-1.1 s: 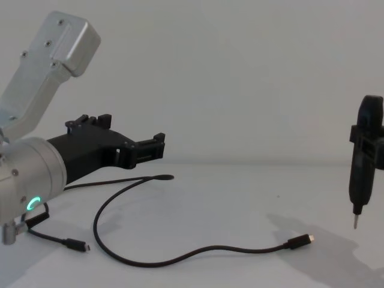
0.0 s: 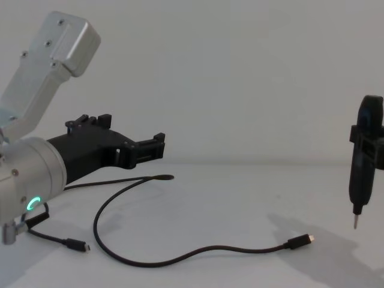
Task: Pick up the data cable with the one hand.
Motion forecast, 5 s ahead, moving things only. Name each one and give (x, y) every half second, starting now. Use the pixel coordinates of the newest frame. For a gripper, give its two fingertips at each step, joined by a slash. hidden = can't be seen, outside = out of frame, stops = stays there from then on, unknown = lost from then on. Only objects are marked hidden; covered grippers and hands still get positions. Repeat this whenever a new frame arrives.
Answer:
left gripper: (161, 138)/(106, 119) (173, 147)/(121, 126) (184, 157)/(136, 133) (179, 173)/(141, 144) (185, 190)/(155, 158) (198, 210)/(172, 175) (205, 229)/(180, 193) (213, 242)/(187, 206) (219, 250)/(193, 215) (221, 252)/(196, 219) (217, 245)/(202, 226)

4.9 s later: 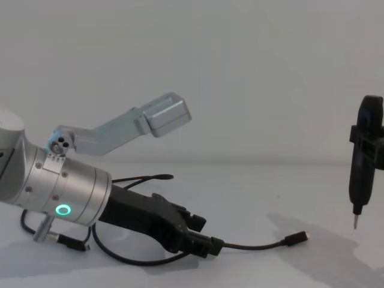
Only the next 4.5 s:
black data cable: (146, 224) (142, 220) (143, 215) (144, 205) (148, 192) (149, 187) stops
black voltage tester pen: (364, 156) (364, 156) (366, 145) (368, 124) (369, 87) (369, 69) (369, 76) (364, 80) (359, 82) (357, 84)
left gripper: (218, 247)/(201, 224) (211, 238)/(206, 231) (212, 226)/(208, 220) (215, 205)/(212, 199) (219, 179)/(216, 173) (221, 170)/(218, 164) (221, 167)/(219, 160) stops
right gripper: (355, 134)/(370, 131) (355, 134)/(370, 131) (357, 123)/(371, 120) (361, 99)/(375, 98) (370, 54)/(381, 61) (377, 30)/(383, 43) (379, 40)/(383, 53) (374, 46)/(382, 56) (370, 47)/(378, 58) (367, 49)/(375, 59)

